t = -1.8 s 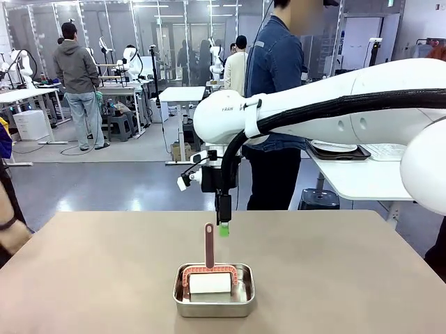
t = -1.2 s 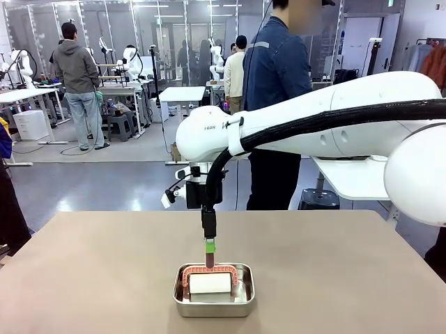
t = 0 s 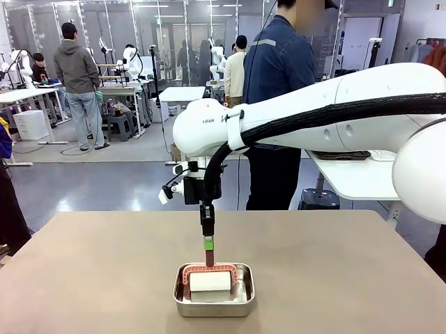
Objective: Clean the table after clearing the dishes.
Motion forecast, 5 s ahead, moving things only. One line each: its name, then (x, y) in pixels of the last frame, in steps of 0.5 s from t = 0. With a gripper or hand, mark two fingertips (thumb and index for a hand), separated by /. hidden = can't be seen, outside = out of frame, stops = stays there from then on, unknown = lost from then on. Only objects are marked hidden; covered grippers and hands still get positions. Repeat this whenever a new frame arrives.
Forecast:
pink lint roller: (210, 269) (213, 249) (214, 243) (219, 228) (246, 195) (270, 211) (275, 223) (278, 228) (280, 238) (282, 250) (287, 250)
gray dishcloth: hidden hidden hidden (333, 111) (331, 109) hidden hidden hidden hidden (319, 111) hidden
human hand on the left: outside (345, 128)/(346, 132) (339, 116)/(339, 121) (332, 105)/(332, 111) outside outside outside outside (366, 92)/(370, 95) (365, 99)/(370, 103) outside
robot's right gripper: (208, 246)/(208, 249) (212, 227)/(211, 231) (215, 211)/(214, 214) (217, 209)/(216, 212) (256, 171)/(253, 170) (284, 202)/(279, 200) (291, 205)/(286, 203) (294, 217)/(289, 214) (294, 220)/(289, 217) (297, 237)/(291, 234) (303, 237)/(297, 235)

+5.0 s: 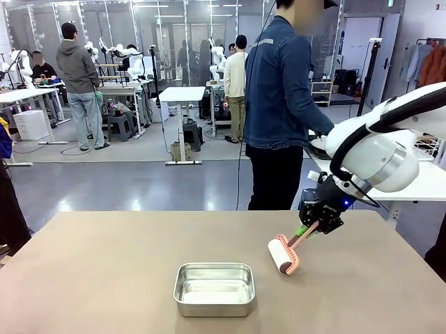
pink lint roller: (287, 250) (321, 242) (344, 238) (364, 235) (372, 216) (373, 205) (376, 206) (377, 206) (377, 206) (363, 225) (330, 252)
white plate: (334, 145) (333, 142) (330, 134) (331, 130) (336, 129) (351, 121) (371, 109) hidden hidden hidden hidden
gray dishcloth: hidden (323, 114) (326, 119) (330, 118) (329, 119) (326, 122) (323, 124) hidden hidden hidden (317, 127)
human hand on the left: outside (340, 139)/(339, 145) (334, 129)/(333, 135) (332, 124)/(331, 131) (334, 123)/(333, 130) (351, 114)/(350, 121) (376, 99)/(376, 107) outside outside (349, 143)/(346, 150) (296, 171)/(285, 175)
human hand on the right: outside outside outside (320, 111)/(324, 116) outside outside outside outside outside outside (307, 122)/(311, 127)
robot's right gripper: (303, 237)/(297, 235) (334, 225)/(328, 223) (356, 223)/(349, 222) (377, 218)/(370, 218) (381, 198)/(374, 199) (387, 192)/(380, 193) (386, 187)/(379, 188) (386, 187)/(379, 188) (386, 187)/(379, 188) (370, 188)/(364, 192) (328, 228)/(327, 234)

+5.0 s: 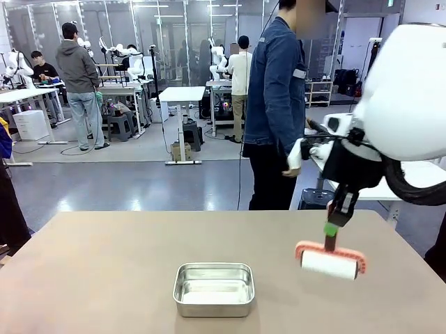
pink lint roller: (330, 252) (270, 274) (230, 273) (215, 263) (213, 260) (216, 264) (214, 269) stops
human hand on the left: (296, 171)/(285, 175) outside (296, 163)/(288, 170) (285, 165)/(277, 172) outside (179, 186)/(176, 191) (195, 184)/(193, 193) (199, 193)/(197, 202) (185, 197)/(183, 205) (171, 200)/(169, 209) (174, 200)/(172, 209)
human hand on the right: (307, 122)/(311, 127) outside outside outside (284, 164)/(284, 169) (269, 179)/(270, 185) (265, 192)/(266, 198) (277, 201)/(278, 208) (264, 202)/(264, 209) (251, 202)/(251, 209) (249, 202)/(250, 209)
robot's right gripper: (328, 228)/(327, 234) (261, 248)/(262, 256) (226, 245)/(227, 252) (212, 236)/(212, 241) (211, 235)/(211, 239) (215, 240)/(214, 245) (214, 244)/(212, 251) (215, 232)/(212, 249) stops

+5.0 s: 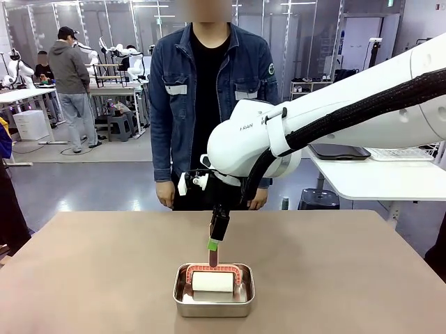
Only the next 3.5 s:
robot's right gripper: (213, 229)/(210, 248) (213, 226)/(209, 243) (241, 202)/(227, 197) (291, 195)/(282, 170) (390, 181)/(391, 154) outside stops

